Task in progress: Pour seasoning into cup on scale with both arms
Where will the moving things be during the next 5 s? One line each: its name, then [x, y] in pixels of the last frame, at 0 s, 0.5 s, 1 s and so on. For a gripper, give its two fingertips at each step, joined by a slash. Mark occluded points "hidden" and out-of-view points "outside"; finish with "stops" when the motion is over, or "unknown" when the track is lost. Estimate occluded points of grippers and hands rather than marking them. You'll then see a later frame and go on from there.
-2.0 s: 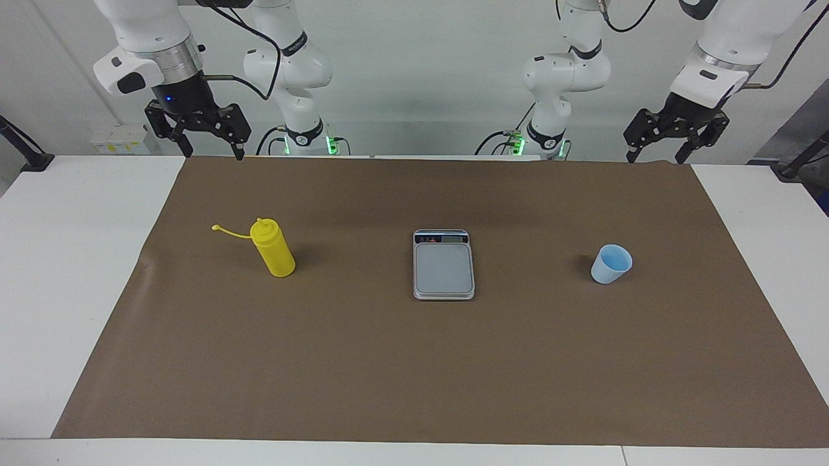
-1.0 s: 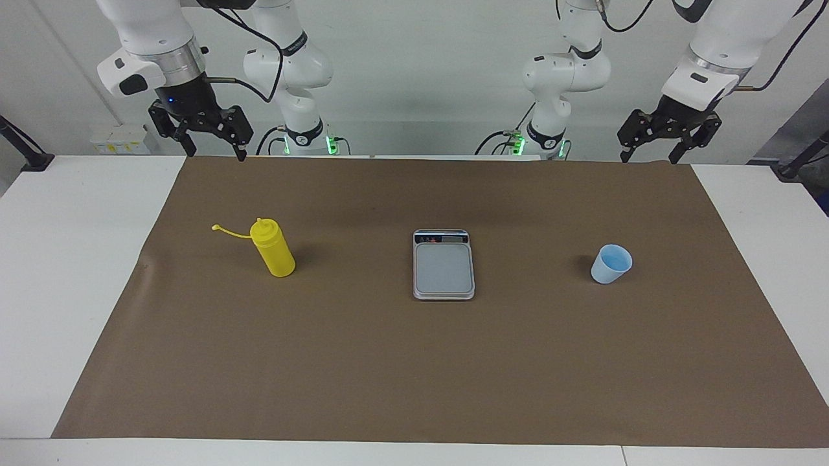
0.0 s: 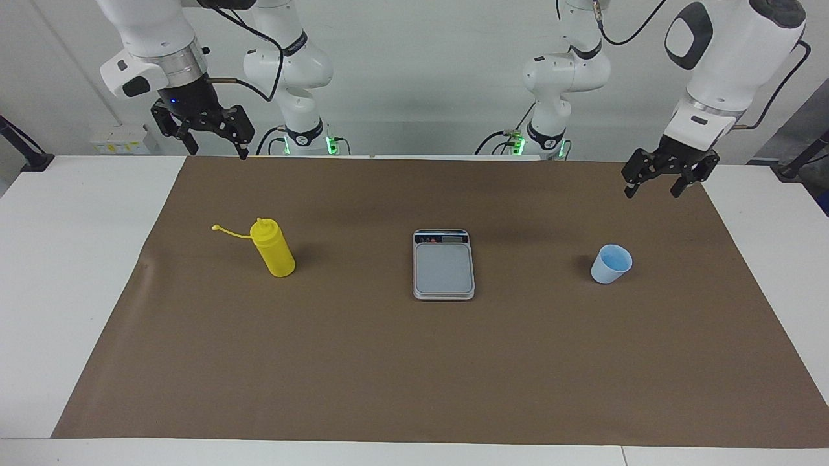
light blue cup: [610, 264] [610, 264] [610, 264] [610, 264] [610, 264] [615, 260] [609, 253] [567, 249] [500, 244] [471, 244] [451, 249]
robot's left gripper: [634, 211]/[675, 208] [630, 244]/[665, 239] [629, 258]/[660, 250] [619, 259]/[648, 250] [616, 260]/[632, 254] [627, 256]/[629, 255] [627, 247]/[628, 247] [561, 244]/[562, 243] [512, 242]/[514, 241] [472, 242]/[474, 242] [461, 248]/[463, 248]

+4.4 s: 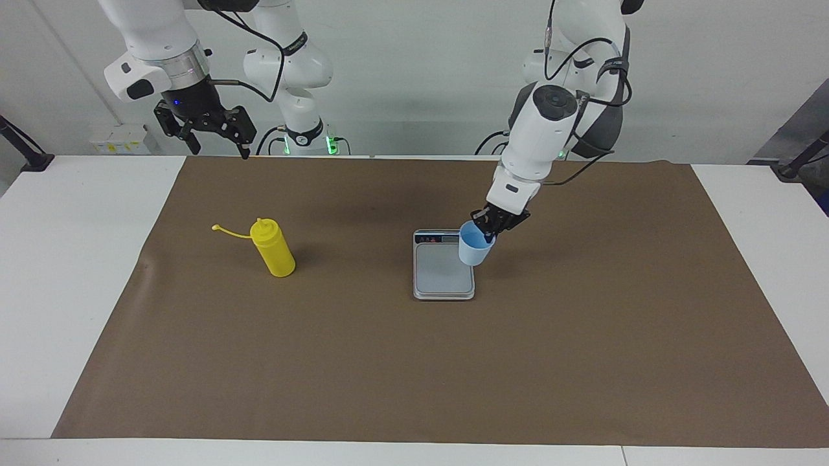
light blue cup: [475, 243] [452, 249] [446, 251] stops
robot's left gripper: [477, 241]/[478, 241] [463, 248]/[464, 248] [458, 247]/[459, 247] [455, 245]/[456, 245] [454, 248]/[455, 248] [453, 249]/[457, 248] [452, 252]/[483, 246] [509, 248]/[546, 239] [581, 217]/[622, 212] [622, 200]/[666, 200] [636, 184]/[682, 185]
robot's right gripper: [198, 150]/[244, 155] [198, 150]/[244, 155] [199, 150]/[245, 155] [199, 149]/[245, 154] [199, 149]/[245, 154] [199, 149]/[245, 154] [198, 149]/[244, 154] [198, 149]/[244, 154] [190, 146]/[236, 152] [184, 143]/[230, 149] [177, 142]/[221, 149]

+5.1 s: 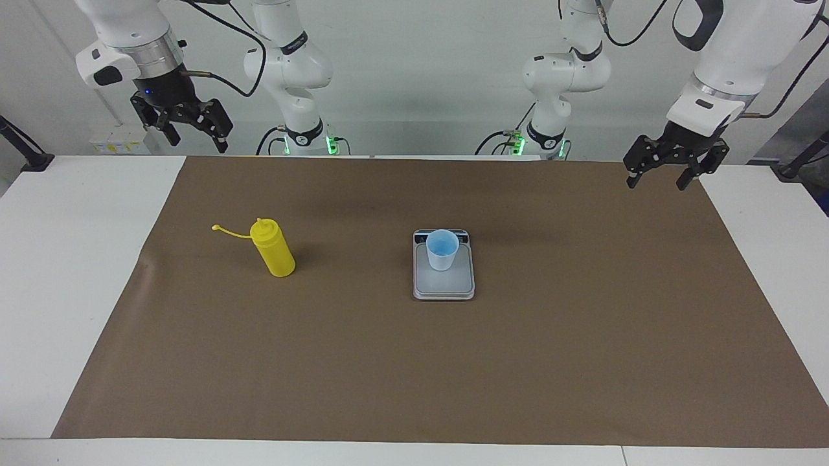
robot's right gripper: [177, 142]/[221, 149] [177, 142]/[222, 149] [176, 142]/[221, 149] [152, 159]/[198, 156] [143, 179]/[185, 163] [151, 187]/[188, 167] [171, 197]/[204, 175] [189, 209]/[221, 186] [208, 224]/[238, 200] [234, 237]/[262, 212] [244, 248]/[273, 224]

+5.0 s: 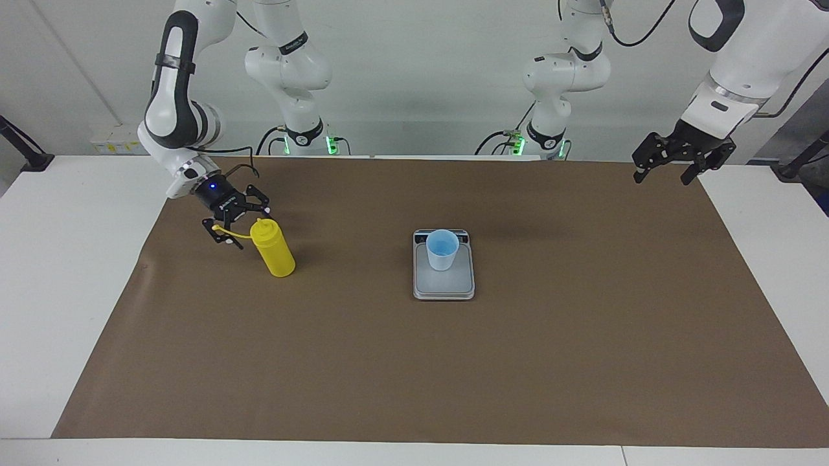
yellow squeeze bottle: [272, 247] [272, 247] [272, 247] [273, 247] [273, 247] [273, 249] [273, 249] [271, 250] [264, 252] [253, 250] [254, 246]
robot's right gripper: [244, 247]/[272, 223] [253, 252]/[281, 228] [258, 257]/[287, 233] [263, 260]/[293, 238] [265, 264]/[294, 242] [268, 265]/[291, 247] [274, 264]/[290, 252] [271, 266]/[287, 254] [265, 268]/[280, 255] [254, 267]/[270, 253] [252, 265]/[268, 251]

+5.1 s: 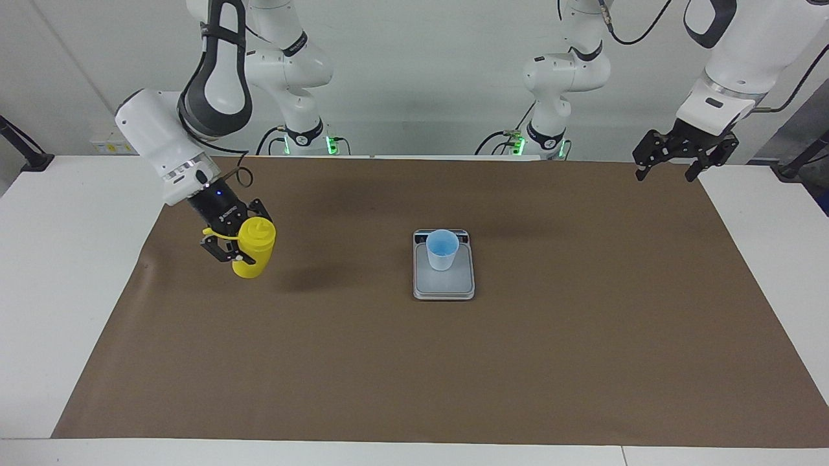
yellow squeeze bottle: [254, 246] [285, 243] [346, 249] [381, 250] [382, 249] [370, 255] [394, 247] stops
robot's right gripper: [254, 265]/[269, 250] [283, 262]/[296, 247] [345, 266]/[353, 253] [381, 265]/[382, 254] [384, 263]/[379, 254] [373, 268]/[364, 260] [395, 262]/[385, 254] stops

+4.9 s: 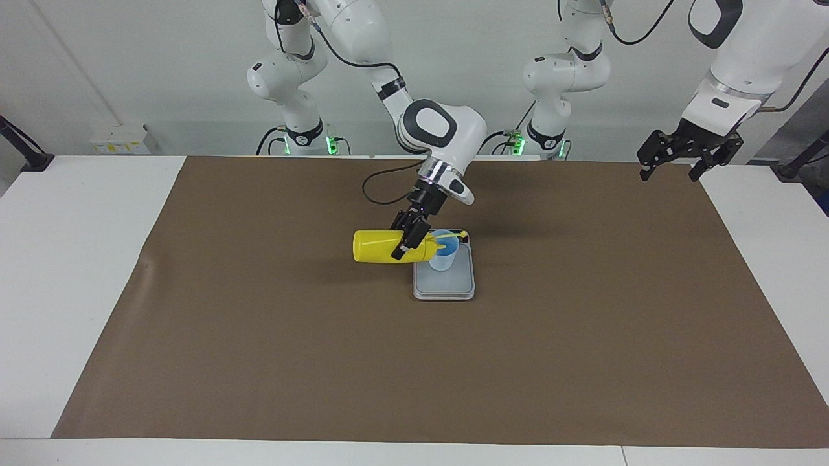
yellow squeeze bottle: [396, 246] [383, 233] [363, 215] [339, 221] [312, 231] [284, 243] [260, 247] [250, 249] stops
robot's right gripper: [394, 260]/[388, 255] [376, 250]/[381, 244] [354, 230]/[366, 224] [333, 236]/[348, 228] [308, 246]/[323, 234] [286, 261]/[300, 249] [262, 262]/[276, 249] [252, 263]/[266, 251] [244, 266]/[270, 242] [232, 263]/[261, 239] [213, 252]/[240, 228]

